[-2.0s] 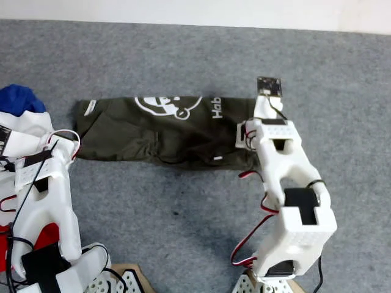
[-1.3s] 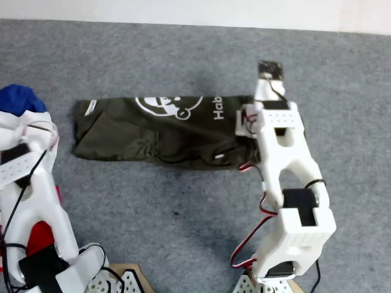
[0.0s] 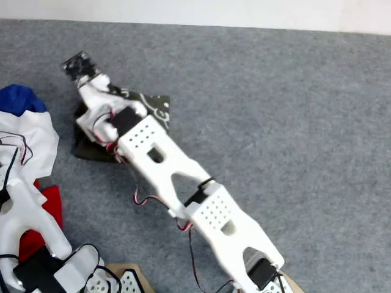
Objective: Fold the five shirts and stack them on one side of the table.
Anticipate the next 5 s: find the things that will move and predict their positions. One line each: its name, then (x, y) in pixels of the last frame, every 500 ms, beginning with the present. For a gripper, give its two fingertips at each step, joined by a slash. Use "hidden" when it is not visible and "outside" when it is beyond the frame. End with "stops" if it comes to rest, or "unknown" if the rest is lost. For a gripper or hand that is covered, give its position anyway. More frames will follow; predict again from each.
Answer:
left gripper: (9, 156)/(5, 168) (9, 157)/(5, 169) (48, 114)/(38, 128) (106, 101)/(89, 119) (125, 110)/(109, 125) (100, 126)/(87, 134) (79, 128)/(66, 136) (79, 120)/(66, 128) (91, 118)/(79, 125) (91, 136)/(80, 140) (77, 153)/(67, 154)
right gripper: (101, 121)/(104, 118) (95, 121)/(101, 116) (177, 96)/(193, 90) (213, 104)/(230, 100) (223, 121)/(240, 118) (223, 121)/(240, 118) (219, 115)/(236, 113) (203, 109)/(220, 107) (175, 111)/(194, 110) (165, 117)/(183, 116) (161, 120)/(180, 119)

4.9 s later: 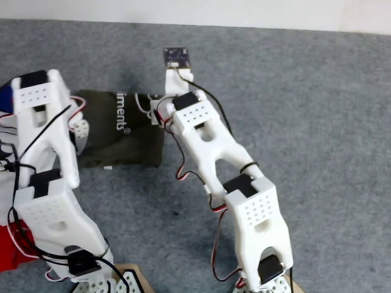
dark green printed shirt: (118, 128) (118, 128) (119, 129) (121, 130) (164, 128) (245, 141) (333, 159) (382, 198) (390, 225) (390, 228) hidden
left gripper: (79, 153)/(68, 154) (71, 153)/(62, 154) (75, 151)/(65, 153) (75, 150)/(66, 153) (69, 150)/(60, 152) (80, 145)/(70, 147) (94, 140)/(85, 141) (110, 142)/(100, 142) (116, 145)/(106, 145) stops
right gripper: (162, 120)/(180, 119) (159, 120)/(177, 118) (152, 132)/(163, 130) (156, 133)/(161, 132) (201, 122)/(205, 122) (277, 144)/(280, 145) (357, 174)/(359, 176) outside outside outside outside

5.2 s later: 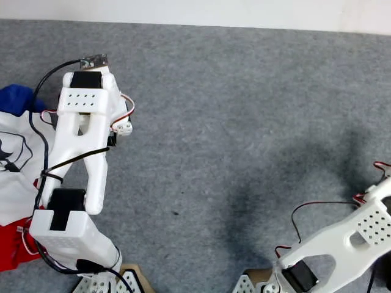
white shirt with cartoon print: (15, 162) (15, 162) (15, 162) (15, 162) (15, 162) (17, 160) (38, 148) (113, 130) (173, 142) (185, 144) (185, 144)
left gripper: (115, 145)/(105, 144) (107, 131)/(95, 132) (42, 122)/(21, 129) (38, 122)/(24, 128) (35, 122)/(27, 126) (40, 119)/(36, 122) (88, 107)/(84, 109) (170, 101)/(164, 100) (189, 101)/(167, 95) (170, 110)/(146, 108) (185, 163)/(163, 155)
right gripper: outside (374, 116)/(386, 125) (296, 136)/(309, 139) (283, 146)/(294, 148) (270, 156)/(280, 157) (259, 165)/(268, 165) (257, 167)/(267, 167) (257, 167)/(266, 167) (257, 168)/(266, 168) (267, 165)/(278, 166) (269, 160)/(280, 162)

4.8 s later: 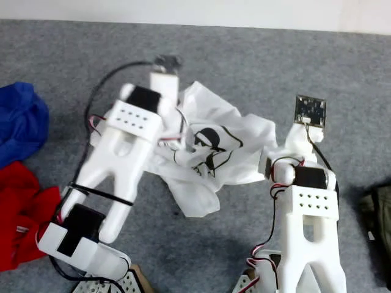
white shirt with cartoon print: (185, 144) (185, 144) (185, 144) (185, 144) (185, 144) (185, 144) (183, 144) (178, 144) (175, 145) stops
left gripper: (176, 142)/(154, 137) (199, 194)/(177, 182) (194, 211)/(174, 195) (198, 212)/(181, 196) (197, 212)/(187, 201) (189, 210)/(186, 207) (170, 199)/(167, 197) (113, 162)/(110, 163) (79, 143)/(76, 144) (79, 146)/(76, 148) (79, 146)/(76, 148)
right gripper: (269, 165)/(280, 167) (269, 154)/(281, 156) (274, 155)/(286, 157) (274, 155)/(286, 157) (274, 155)/(286, 157) (274, 155)/(286, 157) (273, 154)/(285, 157) (270, 150)/(283, 152) (259, 155)/(273, 155) (243, 172)/(256, 169) (235, 186)/(239, 184)

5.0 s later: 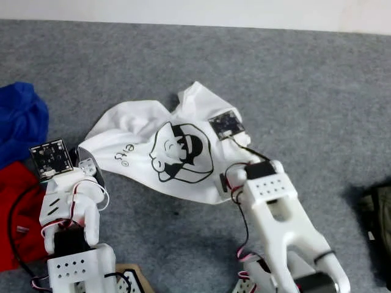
white shirt with cartoon print: (175, 146) (174, 137) (169, 138) (163, 140) (161, 142) (166, 142) (171, 143) stops
left gripper: (79, 146)/(76, 148) (68, 121)/(65, 123) (54, 108)/(51, 110) (39, 97)/(36, 100) (39, 94)/(34, 98) (62, 101)/(51, 108) (84, 109)/(69, 119) (101, 116)/(82, 126) (111, 119)/(90, 124) (117, 115)/(98, 119) (114, 124)/(100, 128)
right gripper: (235, 186)/(239, 184) (256, 145)/(260, 145) (262, 128)/(266, 128) (264, 117)/(268, 116) (264, 112)/(269, 111) (260, 117)/(267, 116) (256, 122)/(266, 120) (252, 135)/(266, 134) (251, 153)/(268, 151) (250, 153)/(267, 151) (248, 156)/(265, 154)

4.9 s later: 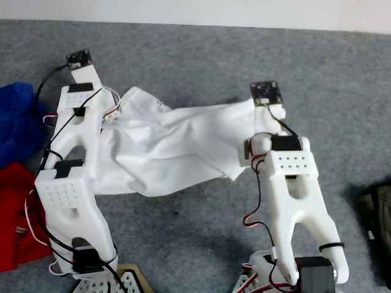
white shirt with cartoon print: (174, 143) (174, 143) (174, 143) (174, 142) (175, 138) (175, 132) stops
left gripper: (113, 124)/(98, 128) (117, 125)/(107, 127) (121, 118)/(115, 120) (123, 107)/(118, 109) (117, 93)/(113, 95) (108, 76)/(104, 79) (103, 67)/(99, 70) (103, 70)/(99, 73) (102, 78)/(98, 81) stops
right gripper: (248, 156)/(265, 154) (248, 156)/(265, 154) (248, 155)/(263, 153) (251, 149)/(260, 148) (258, 143)/(262, 142) (265, 137)/(268, 137) (267, 132)/(272, 132) (260, 132)/(269, 131) (246, 139)/(261, 136) (241, 146)/(255, 143) (245, 141)/(260, 139)

